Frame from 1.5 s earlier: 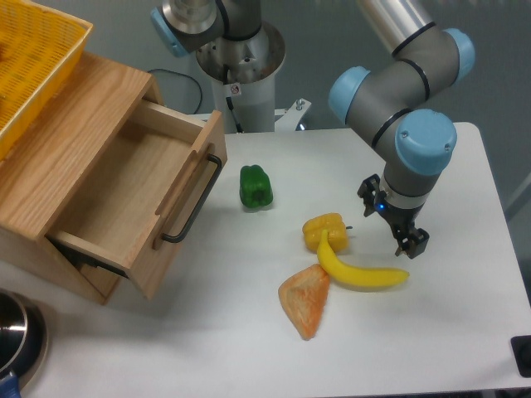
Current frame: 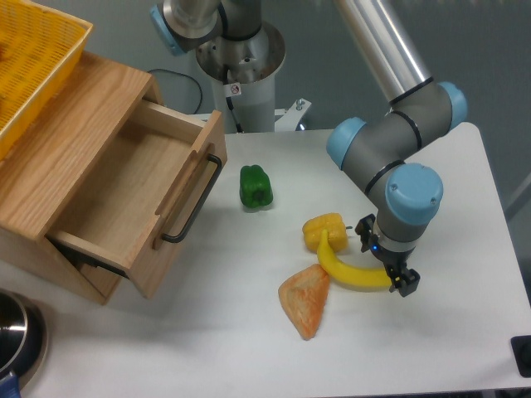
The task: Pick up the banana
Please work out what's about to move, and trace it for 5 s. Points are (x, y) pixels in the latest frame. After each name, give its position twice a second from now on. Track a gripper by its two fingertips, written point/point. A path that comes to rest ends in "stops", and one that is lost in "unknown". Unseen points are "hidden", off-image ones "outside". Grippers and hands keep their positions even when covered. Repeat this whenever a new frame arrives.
yellow banana: (355, 272) (355, 272) (355, 275) (354, 283) (352, 275) (351, 269) (350, 269) (349, 270) (348, 270) (351, 269) (348, 263)
triangular orange pastry: (304, 298) (304, 298) (302, 303) (294, 319) stops
gripper: (396, 287)/(370, 251) (382, 286)/(358, 251) (380, 293)/(361, 264) (377, 288)/(366, 272) (382, 279)/(371, 264) (384, 260)/(369, 241) (374, 253)/(359, 235) (368, 266)/(346, 250) (382, 277)/(354, 257) (374, 279)/(354, 265) (368, 275)/(359, 269)

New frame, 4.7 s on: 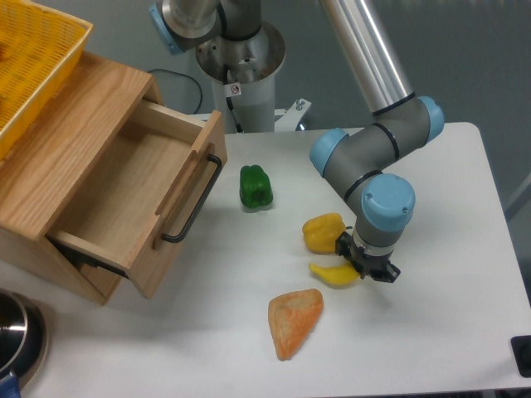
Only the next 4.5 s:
yellow banana: (352, 269) (346, 260) (346, 258) (345, 255) (346, 251) (346, 251) (346, 251) (345, 248) (344, 245) (343, 243)
yellow bell pepper: (325, 233) (325, 233) (325, 233) (325, 230) (325, 226) (323, 223) stops
gripper: (368, 275)/(359, 269) (374, 278)/(355, 264) (381, 277)/(354, 258) (367, 267)/(341, 248) (378, 261)/(351, 242) (368, 254)/(342, 235) (368, 257)/(343, 238) (360, 255)/(351, 248) (364, 256)/(364, 256) (353, 233)/(353, 233)

